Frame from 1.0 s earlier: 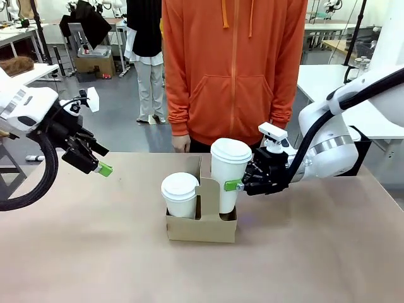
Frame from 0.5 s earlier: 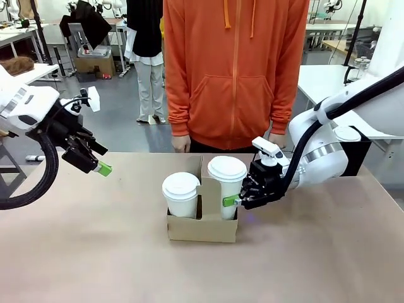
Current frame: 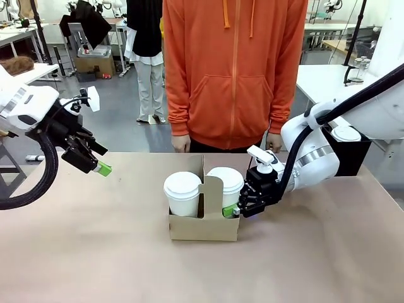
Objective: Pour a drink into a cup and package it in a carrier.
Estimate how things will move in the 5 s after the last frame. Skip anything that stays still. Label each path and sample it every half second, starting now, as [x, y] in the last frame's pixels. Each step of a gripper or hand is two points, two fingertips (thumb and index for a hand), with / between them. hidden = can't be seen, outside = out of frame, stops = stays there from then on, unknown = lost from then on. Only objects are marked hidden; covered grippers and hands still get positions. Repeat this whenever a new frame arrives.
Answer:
white lidded paper cup: [225, 199] [224, 201] [224, 202] [224, 202] [224, 202] [224, 202] [224, 202] [225, 201] [240, 178] [277, 103] hidden
white lidded paper cup: [184, 202] [184, 202] [184, 202] [184, 202] [184, 202] [184, 202] [184, 202] [185, 200] [205, 175] [274, 105] [315, 92]
brown cardboard cup carrier: [204, 208] [204, 207] [204, 207] [205, 207] [205, 207] [205, 207] [205, 207] [205, 206] [220, 183] [278, 108] [320, 95]
hand on the left: [187, 151]/[183, 155] [188, 151]/[184, 155] [189, 151]/[184, 155] [189, 151]/[185, 155] [189, 151]/[185, 155] [189, 151]/[185, 155] [196, 136]/[192, 142] [204, 128]/[200, 136] [227, 143]/[221, 148] [288, 74]/[285, 79] [331, 67]/[332, 69]
hand on the right: [267, 149]/[273, 152] [266, 150]/[272, 152] [266, 150]/[271, 151] [267, 150]/[271, 151] [268, 150]/[272, 152] [268, 150]/[271, 153] [264, 148]/[265, 152] [262, 143]/[259, 148] [260, 128]/[256, 132] outside outside
robot's right gripper: [208, 195]/[224, 212] [210, 191]/[227, 211] [227, 176]/[242, 196] [272, 160]/[283, 177] [320, 167]/[319, 178] [320, 173]/[318, 182] stops

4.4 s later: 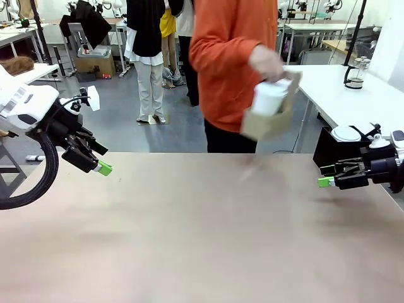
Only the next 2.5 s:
white lidded paper cup: [266, 107] [307, 95] [348, 82] [364, 77] stops
brown cardboard cup carrier: [270, 110] [312, 97] [354, 84] [371, 79] stops
hand on the left: [280, 76]/[276, 81] [323, 68]/[323, 71] [366, 61]/[369, 62] [379, 63]/[385, 60] outside outside
hand on the right: outside outside outside [343, 45]/[347, 51] [306, 86]/[310, 91] [268, 127]/[273, 131]

